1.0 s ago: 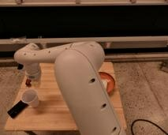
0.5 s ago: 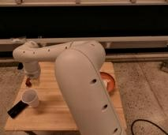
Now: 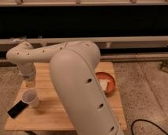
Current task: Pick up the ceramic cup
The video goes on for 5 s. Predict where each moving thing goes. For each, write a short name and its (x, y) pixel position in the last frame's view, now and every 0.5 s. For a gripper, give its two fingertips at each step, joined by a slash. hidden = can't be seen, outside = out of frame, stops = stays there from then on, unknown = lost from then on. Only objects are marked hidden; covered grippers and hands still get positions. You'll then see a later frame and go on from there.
robot's right gripper: (31, 92)/(33, 81) (27, 96)/(28, 80) (25, 97)/(26, 81) (25, 99)/(26, 83) (27, 99)/(28, 84) (27, 97)/(28, 82) (26, 97)/(27, 81) (27, 98)/(28, 83) (28, 97)/(28, 88) (28, 93)/(28, 92) (28, 91)/(28, 90)

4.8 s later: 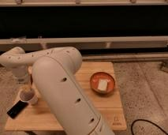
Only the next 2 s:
white ceramic cup: (29, 96) (29, 95) (30, 92) (29, 90) (29, 89)
robot's right gripper: (28, 91)/(28, 90) (28, 90)/(28, 89) (29, 87)/(29, 86) (29, 85)/(29, 85) (29, 84)/(29, 83)

